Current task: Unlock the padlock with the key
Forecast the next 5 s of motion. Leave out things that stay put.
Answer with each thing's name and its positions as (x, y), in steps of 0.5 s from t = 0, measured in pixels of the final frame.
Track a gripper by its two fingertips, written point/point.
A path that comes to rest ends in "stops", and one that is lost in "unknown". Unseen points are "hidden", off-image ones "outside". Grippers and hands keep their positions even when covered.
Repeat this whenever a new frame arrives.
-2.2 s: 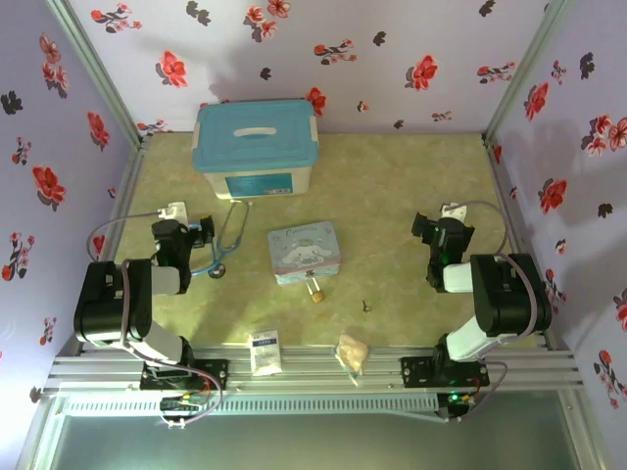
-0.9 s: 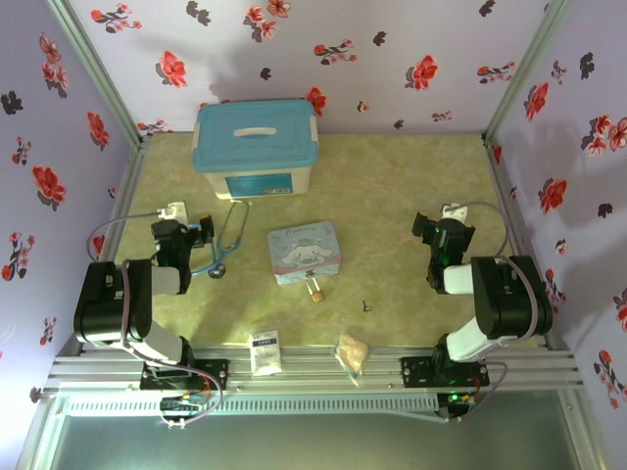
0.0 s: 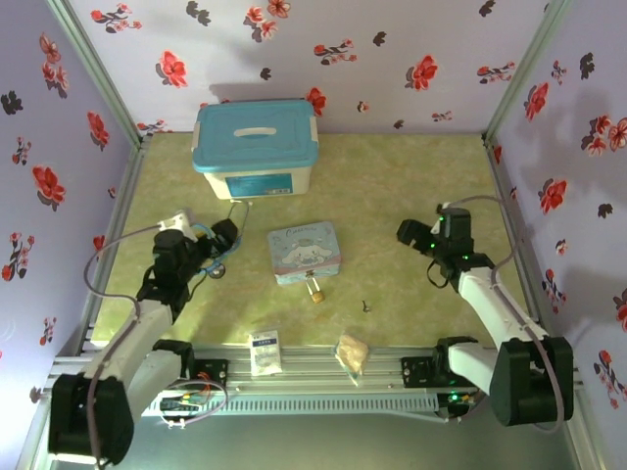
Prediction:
small metal key: (365, 306) (365, 306) hidden hidden hidden hidden hidden (356, 285) (353, 284) (351, 284) (342, 277)
robot's left gripper: (206, 233)/(230, 221) (266, 256)/(293, 256) (299, 269)/(327, 273) (303, 263)/(332, 267) (302, 264)/(331, 268) (303, 265)/(332, 269) (305, 267)/(334, 270) (312, 273)/(339, 273) (329, 273)/(350, 272) (346, 270)/(351, 270) (348, 269)/(348, 269)
robot's right gripper: (405, 228)/(431, 239) (371, 283)/(393, 286) (365, 301)/(378, 302) (364, 309)/(375, 308) (367, 309)/(379, 309) (372, 308)/(378, 308) (372, 302)/(372, 302) (363, 292)/(363, 292) (352, 284)/(352, 284) (352, 285)/(353, 285) (346, 286)/(360, 285)

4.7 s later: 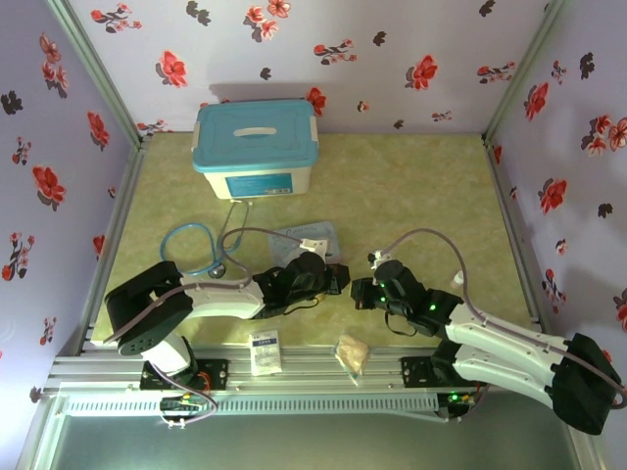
small metal key: (351, 285) (337, 272) (322, 259) (320, 255) (316, 254) (316, 254) (324, 261) (336, 270) (341, 273) (344, 275) (348, 279)
robot's left gripper: (350, 272)/(350, 272) (340, 263)/(340, 263) (325, 242)/(325, 242) (320, 244)/(320, 244) (319, 241)/(319, 241) (317, 242)/(317, 242) (295, 244)/(308, 241) (293, 288)/(310, 285) (303, 289)/(320, 286) (312, 274)/(323, 272) (318, 283)/(326, 281)
robot's right gripper: (353, 285)/(353, 285) (341, 278)/(366, 277) (327, 261)/(336, 259) (326, 254)/(328, 253) (320, 254)/(322, 254) (321, 254)/(321, 254) (330, 256)/(330, 256) (343, 269)/(343, 269) (347, 274)/(347, 274) (350, 276)/(350, 276) (354, 280)/(354, 280)

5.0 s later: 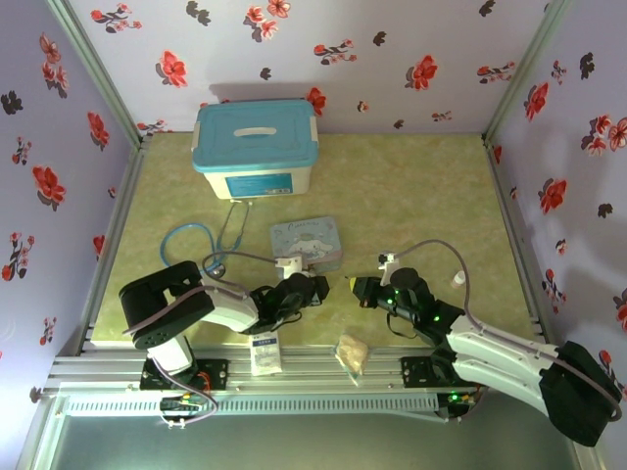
small metal key: (348, 279) (346, 283) (341, 290) (334, 289) (329, 286) (326, 289) (326, 287) (327, 285) stops
robot's right gripper: (354, 280)/(354, 280) (354, 283)/(354, 283) (346, 292)/(346, 292) (338, 294)/(338, 294) (335, 289)/(335, 289) (330, 291)/(330, 291) (330, 289)/(330, 289) (333, 288)/(333, 288) stops

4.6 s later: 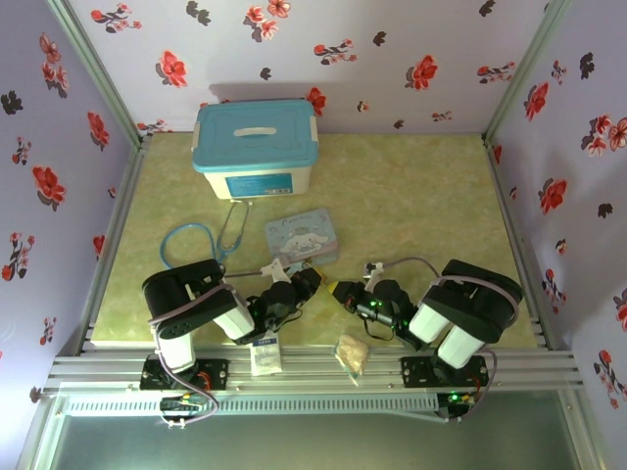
light blue cartoon tin box: (302, 239) (301, 237) (300, 235) (298, 234) (297, 233) (298, 231) (299, 230) (299, 229) (300, 229) (301, 226) (305, 229)
brass padlock: (315, 271) (315, 268) (314, 265) (313, 262) (310, 257) (311, 255) (312, 255) (315, 255) (317, 255) stops
small metal key: (326, 284) (325, 281) (325, 277) (324, 273) (322, 268) (323, 266) (324, 266) (327, 266) (330, 266) stops
robot's left gripper: (319, 273)/(320, 271) (319, 272)/(320, 270) (318, 269)/(319, 267) (316, 262)/(317, 260) (312, 258)/(313, 257) (313, 255)/(314, 254) (317, 256)/(318, 254) (320, 257)/(321, 256) (321, 258)/(322, 256) (322, 253)/(323, 252) (328, 253)/(329, 252)
robot's right gripper: (331, 287)/(331, 287) (331, 284)/(331, 284) (329, 281)/(329, 281) (327, 275)/(327, 275) (324, 271)/(324, 271) (324, 269)/(324, 269) (327, 270)/(327, 270) (330, 270)/(330, 270) (331, 271)/(331, 271) (331, 266)/(331, 266) (333, 264)/(333, 264)

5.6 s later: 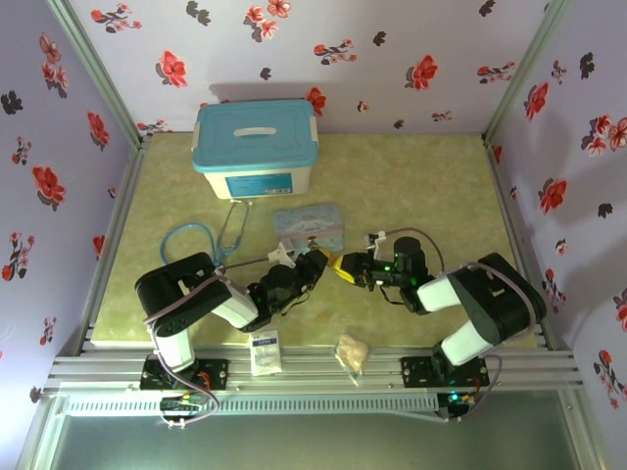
light blue cartoon tin box: (309, 230) (316, 234) (317, 237) (317, 239) stops
brass padlock: (321, 251) (326, 259) (327, 267) (326, 270) (324, 273) (323, 274) (322, 275) (321, 275) (320, 276) (319, 278) (315, 280)
small metal key: (332, 262) (336, 271) (338, 279) (337, 282) (335, 285) (333, 287) (331, 288) (330, 289) hidden (326, 293) (322, 295)
robot's left gripper: (329, 256)/(330, 254) (332, 262)/(333, 260) (332, 268)/(333, 267) (328, 273)/(329, 272) (327, 274)/(328, 272) (326, 275)/(327, 273) (326, 276)/(327, 274) (326, 277)/(327, 275) (325, 277)/(327, 275) (323, 278)/(324, 276) (320, 282)/(322, 281)
robot's right gripper: (334, 264)/(335, 267) (339, 269)/(341, 272) (345, 272)/(352, 272) (349, 290)/(353, 289) (337, 289)/(341, 287) (343, 293)/(355, 284) (339, 294)/(348, 282) (331, 293)/(338, 283) (332, 287)/(334, 283) (329, 288)/(330, 287) (322, 299)/(325, 295)

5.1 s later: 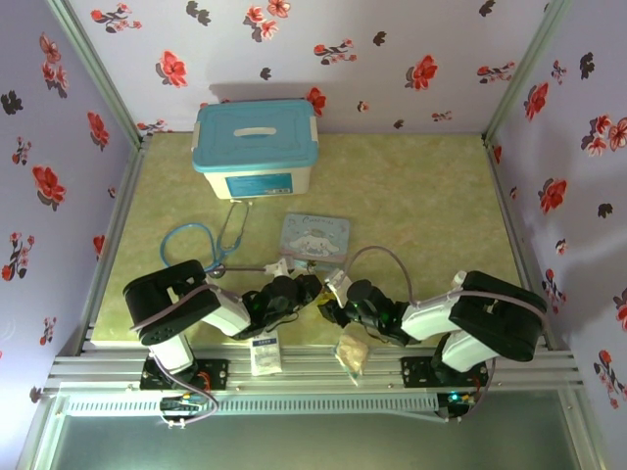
small metal key: (321, 296) hidden hidden hidden hidden hidden hidden hidden hidden hidden (309, 296)
robot's left gripper: (320, 282)/(321, 281) (313, 284)/(315, 282) (306, 284)/(312, 283) (300, 285)/(306, 285) (298, 288)/(305, 288) (299, 289)/(312, 291) (303, 283)/(311, 284) (313, 287)/(321, 287) (293, 269)/(310, 269) (260, 270)/(281, 267) (267, 276)/(287, 272)
robot's right gripper: (320, 301)/(327, 293) (335, 280)/(349, 275) (336, 275)/(348, 272) (338, 276)/(350, 273) (339, 278)/(351, 275) (339, 278)/(352, 275) (337, 279)/(350, 276) (333, 284)/(346, 281) (318, 285)/(333, 281) (309, 283)/(324, 280) (312, 273)/(326, 271)

